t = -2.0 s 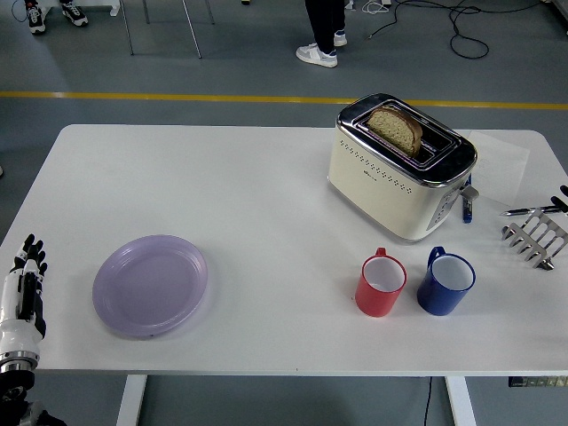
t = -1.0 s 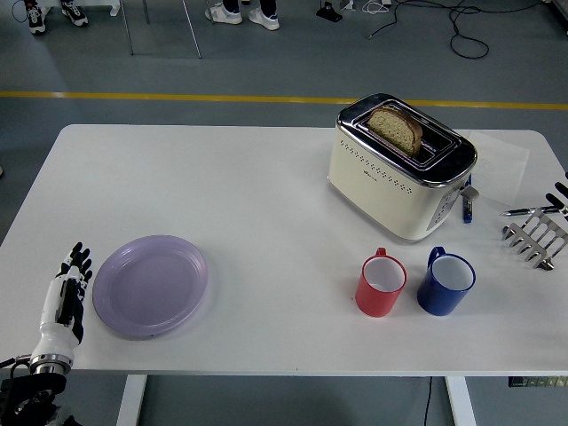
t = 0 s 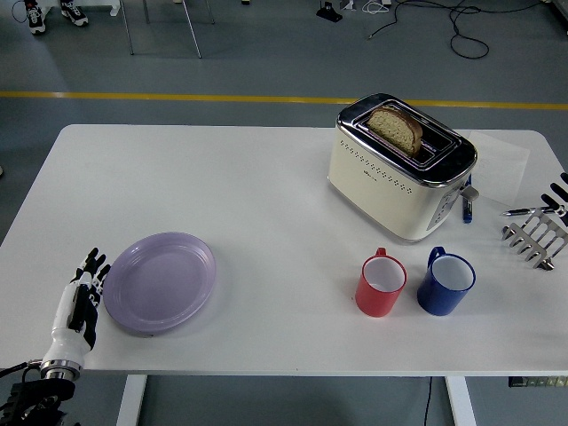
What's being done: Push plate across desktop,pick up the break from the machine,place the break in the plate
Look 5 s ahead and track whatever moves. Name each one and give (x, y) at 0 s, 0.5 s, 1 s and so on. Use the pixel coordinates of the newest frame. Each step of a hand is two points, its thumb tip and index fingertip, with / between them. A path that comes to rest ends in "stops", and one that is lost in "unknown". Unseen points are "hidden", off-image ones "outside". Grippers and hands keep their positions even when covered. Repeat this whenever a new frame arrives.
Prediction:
purple plate: (159, 282) (163, 286) (178, 287) (192, 288) (214, 292) (236, 298) (252, 303) (269, 308) (277, 310) stops
left robot hand: (91, 260)/(96, 248) (95, 259)/(99, 247) (102, 258)/(108, 246) (110, 258)/(118, 246) (133, 258)/(144, 243) (154, 258)/(167, 243) (171, 265)/(186, 250) (190, 261)/(206, 247) (187, 247)/(205, 231) (122, 217)/(138, 201) (89, 209)/(103, 193)
right robot hand: outside outside outside outside outside (566, 196)/(566, 166) (566, 201)/(566, 171) (566, 203)/(566, 173) (565, 190)/(563, 160) (557, 147)/(549, 113) (461, 99)/(485, 54)

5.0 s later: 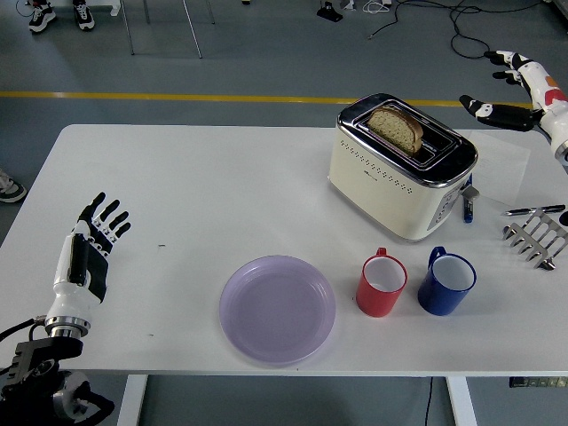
slice of bread: (393, 144) (393, 144) (393, 144) (393, 144) (393, 144) (393, 144) (393, 144) (401, 112) (383, 96) (326, 180) (297, 275)
left robot hand: (89, 209)/(103, 193) (106, 209)/(121, 193) (105, 207)/(121, 191) (111, 216)/(125, 201) (116, 218)/(132, 203) (116, 218)/(131, 203) (117, 219)/(133, 204) (117, 221)/(133, 206) (116, 226)/(131, 212) (119, 232)/(133, 218) (123, 239)/(138, 224)
right robot hand: (461, 99)/(485, 54) (393, 122)/(410, 61) (376, 122)/(386, 71) (384, 134)/(396, 96) (383, 134)/(397, 99) (382, 134)/(392, 103) (386, 133)/(394, 106) (400, 91)/(408, 69) (386, 66)/(394, 42) (326, 147)/(330, 125) (291, 243)/(293, 223)

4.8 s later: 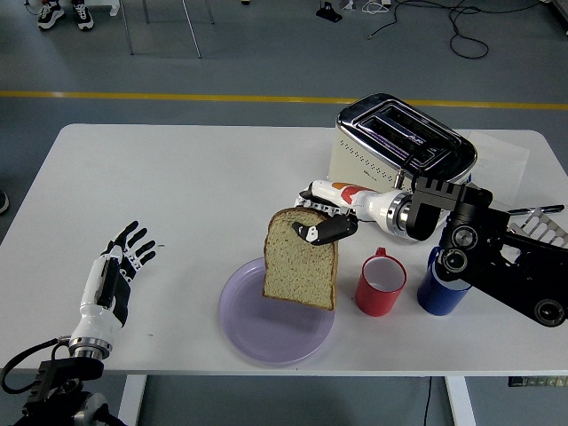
slice of bread: (301, 258) (291, 301) (288, 300) stops
left robot hand: (122, 237)/(137, 222) (125, 242)/(139, 227) (126, 242)/(142, 227) (125, 239)/(141, 225) (120, 232)/(136, 217) (115, 216)/(131, 200) (109, 196)/(125, 179) (105, 181)/(112, 168) (99, 172)/(94, 164) (87, 151)/(80, 144) (82, 146)/(74, 139)
right robot hand: (295, 225)/(297, 204) (285, 270)/(288, 251) (281, 271)/(282, 252) (273, 262)/(268, 240) (266, 215)/(254, 189) (369, 138)/(356, 107) (517, 92)/(506, 56) outside outside outside outside

